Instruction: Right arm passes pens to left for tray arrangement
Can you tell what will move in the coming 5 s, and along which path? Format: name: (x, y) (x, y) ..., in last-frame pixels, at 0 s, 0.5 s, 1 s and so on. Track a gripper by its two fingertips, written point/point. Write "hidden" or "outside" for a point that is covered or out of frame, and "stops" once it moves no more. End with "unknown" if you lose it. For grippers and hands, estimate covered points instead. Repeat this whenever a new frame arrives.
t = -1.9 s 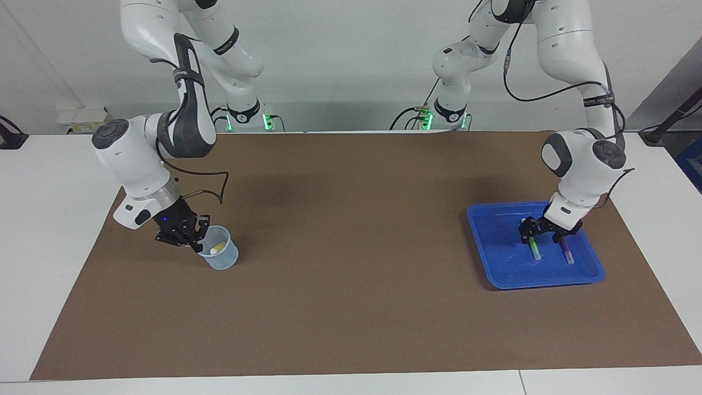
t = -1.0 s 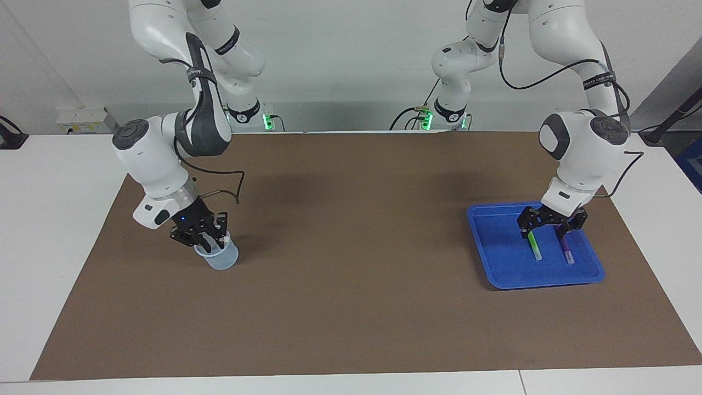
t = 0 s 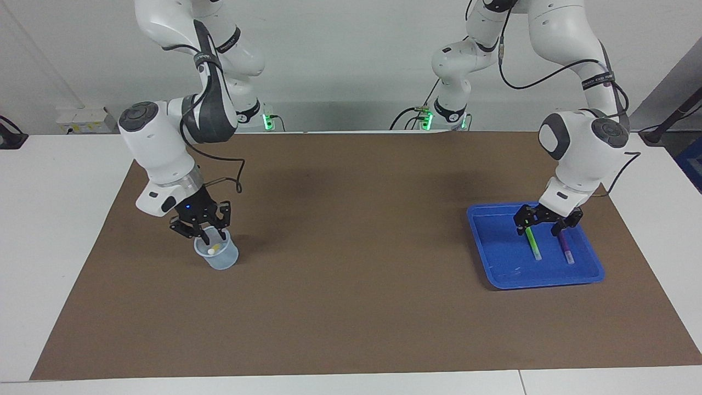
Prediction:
robot's left gripper: (522, 234)/(554, 234) (521, 234)/(553, 234) (520, 234)/(551, 234) (524, 234)/(555, 233) (516, 233)/(546, 233) (516, 233)/(545, 233) (513, 233)/(542, 233) (513, 233)/(542, 233) (508, 233)/(538, 234) stops
robot's right gripper: (209, 243)/(224, 238) (200, 249)/(215, 244) (203, 253)/(218, 248) (204, 253)/(218, 248) (202, 249)/(217, 244) (207, 251)/(222, 246) (202, 251)/(217, 246) (208, 254)/(222, 249) (206, 254)/(220, 250) stops

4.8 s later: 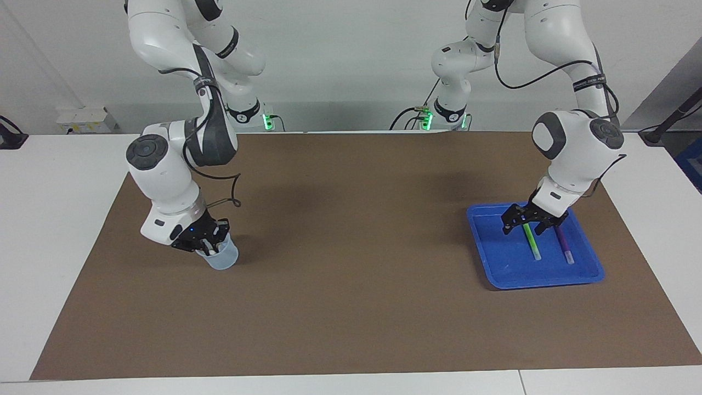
yellow pen: (216, 248) (216, 248) (207, 243) (205, 219) (243, 208) (296, 222) (364, 226) (387, 223) stops
robot's left gripper: (507, 233)/(537, 234) (506, 233)/(536, 233) (506, 233)/(536, 233) (506, 233)/(535, 233) (497, 233)/(527, 234) (454, 228)/(480, 228) (427, 218)/(453, 220) (421, 213)/(448, 222) (430, 207)/(451, 215) (425, 205)/(440, 208) (424, 205)/(438, 204)
robot's right gripper: (209, 253)/(216, 251) (209, 253)/(216, 251) (201, 250)/(208, 248) (193, 221)/(201, 219) (224, 206)/(232, 205) (292, 225)/(298, 225) (355, 222)/(360, 223) (366, 222)/(370, 223) stops

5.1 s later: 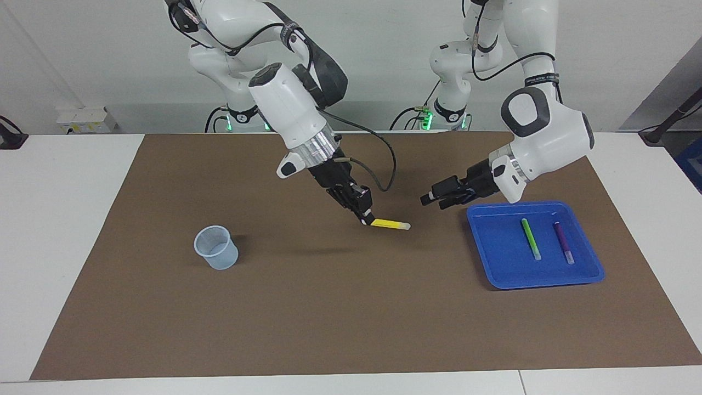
robot's left gripper: (424, 204)/(440, 206) (421, 206)/(447, 227) (425, 208)/(454, 234) (407, 214)/(434, 241) (399, 213)/(424, 240) (387, 209)/(406, 235) (389, 214)/(403, 235) (384, 217)/(393, 232) (389, 224)/(392, 229) stops

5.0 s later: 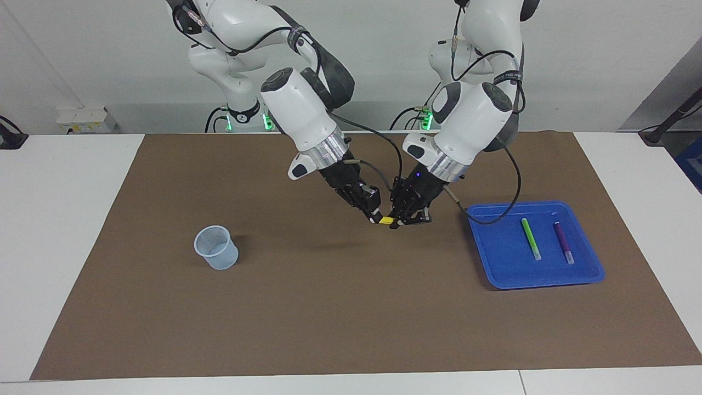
yellow pen: (393, 221) (401, 223) (434, 231) (470, 224) (493, 224) (501, 229) (502, 241) stops
robot's left gripper: (390, 223)/(393, 228) (401, 226)/(404, 232) (439, 231)/(443, 237) (468, 221)/(473, 224) (496, 222)/(502, 223) (496, 228)/(502, 228) (495, 240)/(500, 240) (497, 243)/(502, 243) (491, 243)/(508, 243) (491, 243)/(508, 243) (493, 245)/(521, 245)
robot's right gripper: (374, 220)/(378, 221) (362, 219)/(379, 224) (310, 214)/(335, 221) (235, 184)/(268, 183) (179, 162)/(217, 159) (165, 156)/(205, 153) stops

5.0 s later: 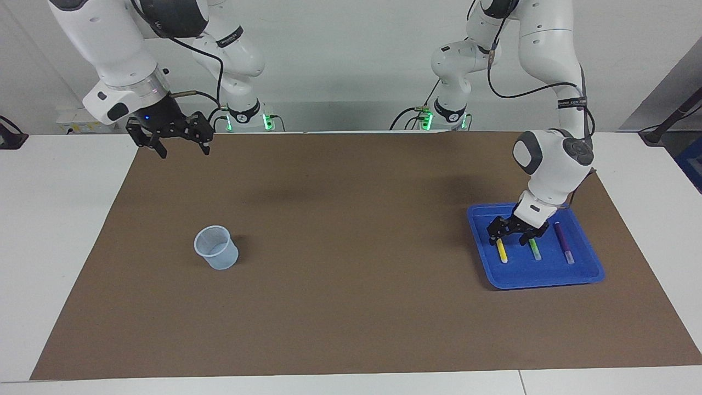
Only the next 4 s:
robot's left gripper: (493, 245)/(521, 245) (501, 233)/(531, 234) (508, 214)/(540, 215) (513, 203)/(546, 204) (516, 179)/(550, 181) (524, 160)/(558, 160) (528, 136)/(561, 136) (535, 148)/(569, 146) (538, 144)/(573, 141)

